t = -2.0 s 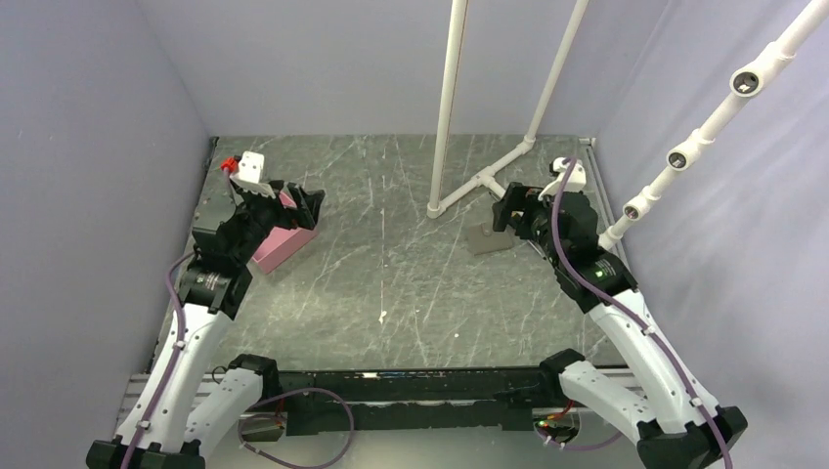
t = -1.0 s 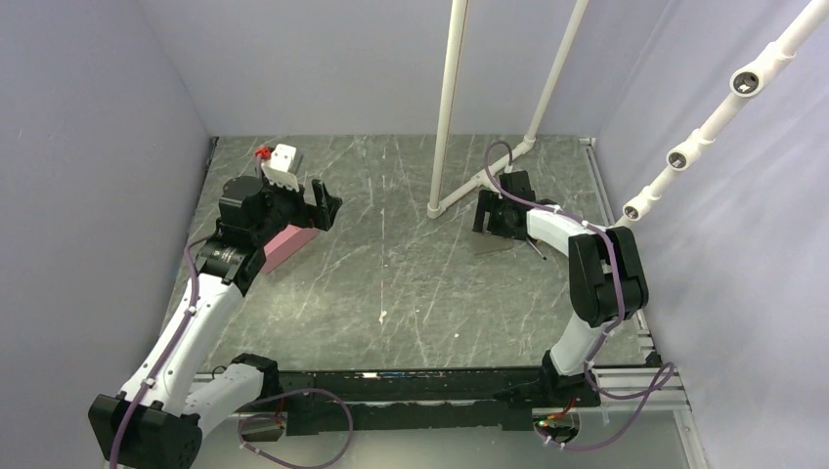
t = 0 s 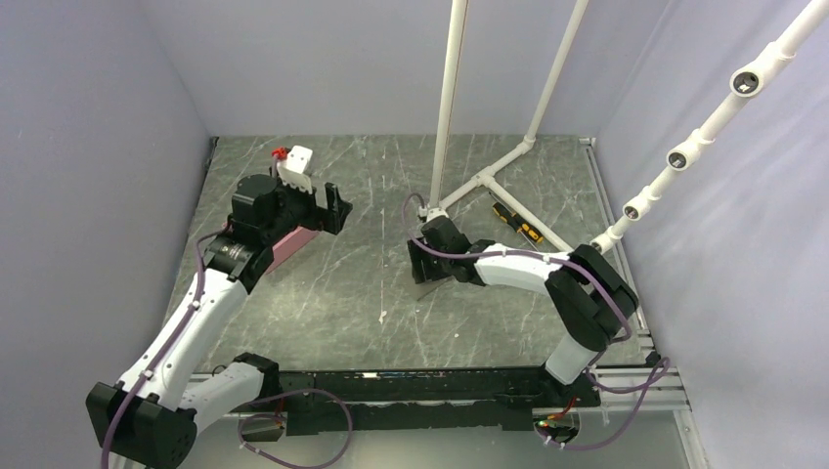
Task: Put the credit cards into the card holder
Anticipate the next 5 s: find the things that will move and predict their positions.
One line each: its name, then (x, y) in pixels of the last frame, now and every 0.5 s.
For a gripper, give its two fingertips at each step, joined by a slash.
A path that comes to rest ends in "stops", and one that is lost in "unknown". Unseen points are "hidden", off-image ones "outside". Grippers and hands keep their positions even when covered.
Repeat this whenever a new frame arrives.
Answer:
grey card holder with blue sleeves: (430, 281) (422, 285) (423, 286) (422, 288) (412, 303) (410, 302) (408, 300) stops
robot's left gripper: (316, 192)/(351, 204) (331, 241)/(361, 238) (375, 317)/(391, 312) (402, 307)/(416, 303) (377, 303)/(397, 299) (379, 322)/(395, 314) (389, 317)/(401, 308) (400, 301)/(402, 300) stops
robot's right gripper: (414, 274)/(436, 268) (421, 267)/(445, 263) (417, 283)/(430, 282) (422, 282)/(435, 281) (409, 304)/(420, 304) (418, 289)/(429, 286) (424, 295)/(427, 295) (421, 297)/(424, 297) (421, 296)/(437, 290) (408, 297)/(424, 290) (418, 281)/(420, 281)

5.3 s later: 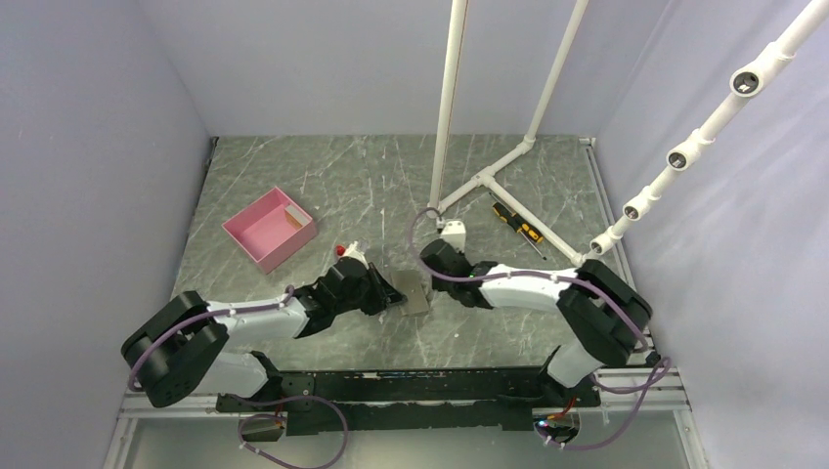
robot's left gripper: (405, 297)/(405, 297) (400, 302)/(400, 302) (398, 303)/(398, 303) (389, 306)/(407, 299) (380, 301)/(407, 290) (386, 300)/(406, 293) (381, 308)/(389, 305) (386, 304)/(386, 304) (402, 293)/(402, 293) (397, 298)/(397, 298) (372, 315)/(380, 313)
robot's right gripper: (439, 273)/(440, 273) (414, 284)/(434, 281) (423, 286)/(425, 286) (423, 277)/(423, 277) (419, 279)/(420, 279) (421, 280)/(421, 280) (434, 276)/(435, 276) (427, 289)/(453, 278) (410, 291)/(439, 276) (422, 299)/(440, 291) (421, 301)/(440, 295)

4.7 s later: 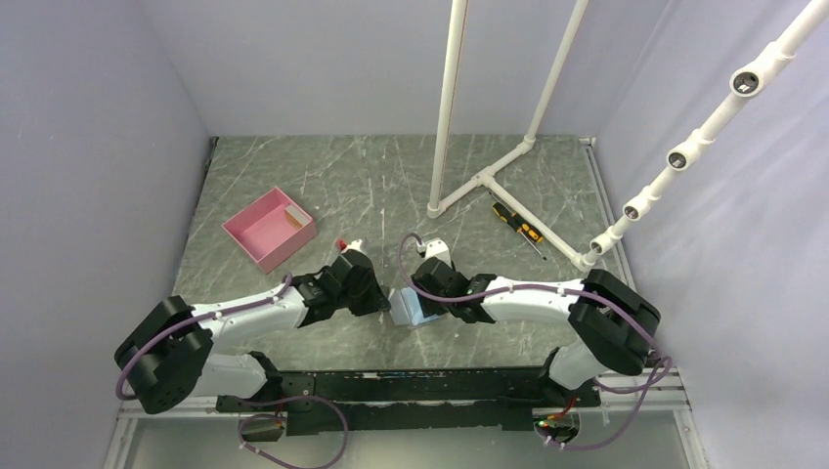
robot's left gripper: (389, 304)/(389, 304) (365, 315)/(382, 312) (377, 291)/(395, 290) (385, 289)/(394, 287) (354, 302)/(365, 298) (378, 299)/(381, 298) (393, 305)/(393, 305) (387, 313)/(387, 313) stops
robot's right gripper: (425, 302)/(443, 294) (420, 302)/(440, 295) (419, 303)/(439, 295) (415, 305)/(438, 296) (395, 304)/(418, 291) (393, 319)/(396, 318) (397, 317)/(400, 316) (398, 298)/(405, 297) (412, 308)/(416, 307) (394, 305)/(400, 304) (404, 309)/(411, 309)

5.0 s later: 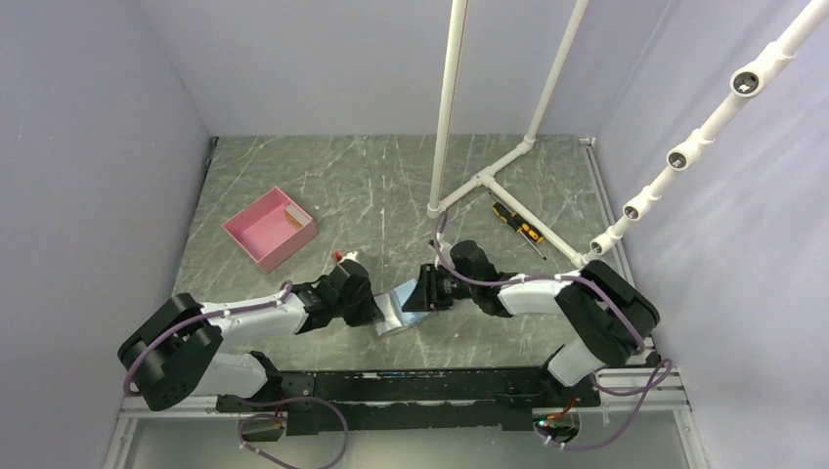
robot's right gripper: (402, 308)/(409, 308) (402, 306)/(410, 306) (398, 300)/(407, 299) (407, 305)/(415, 305) (410, 304)/(420, 303) (405, 305)/(418, 301) (410, 304)/(422, 300) (411, 302)/(420, 299) (401, 312)/(417, 304) (401, 305)/(425, 291) (400, 305)/(423, 291)

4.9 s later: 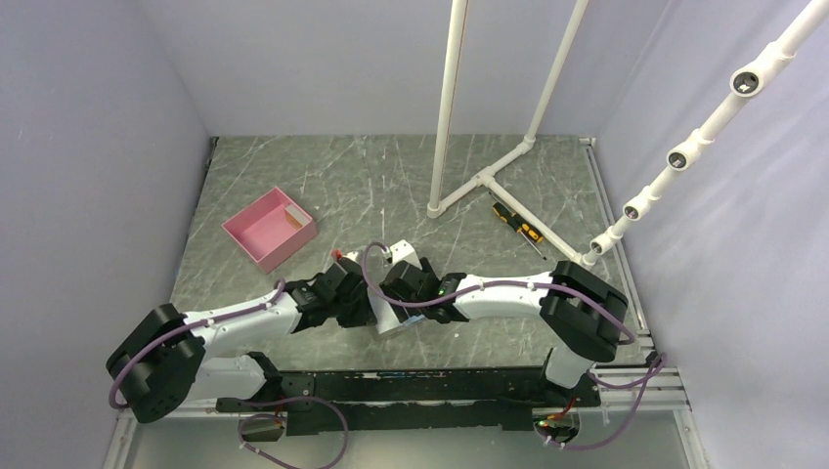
robot's left gripper: (376, 319)/(376, 319) (375, 320)/(375, 320) (374, 321)/(374, 321) (374, 320)/(374, 320) (374, 320)/(374, 320) (374, 320)/(374, 320) (372, 315)/(391, 310) (368, 314)/(391, 308) (361, 316)/(380, 309) (362, 320)/(383, 313) (372, 319)/(378, 316)
robot's right gripper: (400, 305)/(424, 291) (403, 304)/(420, 294) (400, 304)/(421, 292) (397, 310)/(422, 295) (399, 308)/(421, 294) (409, 305)/(432, 291) (403, 304)/(428, 290) (396, 311)/(420, 297) (389, 313)/(396, 308) (392, 317)/(393, 316) (398, 308)/(407, 304)

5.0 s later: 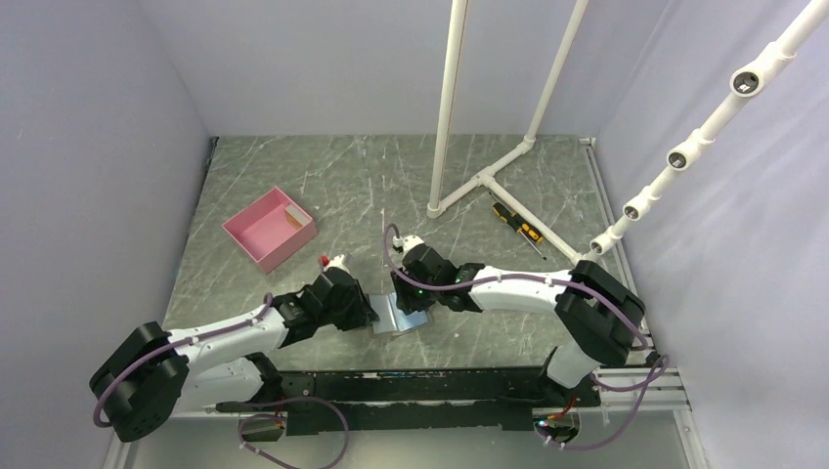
robot's left gripper: (373, 317)/(377, 316) (376, 314)/(376, 314) (377, 313)/(377, 312) (373, 313)/(373, 313) (379, 310)/(379, 310) (386, 312)/(389, 310) (383, 314)/(394, 308) (367, 320)/(379, 314) (355, 323)/(375, 315) (353, 293)/(383, 282) (277, 227)/(306, 208)
robot's right gripper: (398, 305)/(410, 299) (393, 311)/(411, 298) (395, 311)/(411, 301) (398, 309)/(407, 304) (395, 302)/(416, 291) (404, 291)/(416, 286) (395, 297)/(408, 289) (406, 312)/(411, 310) (405, 309)/(410, 308) (387, 306)/(391, 304) (376, 327)/(378, 326)

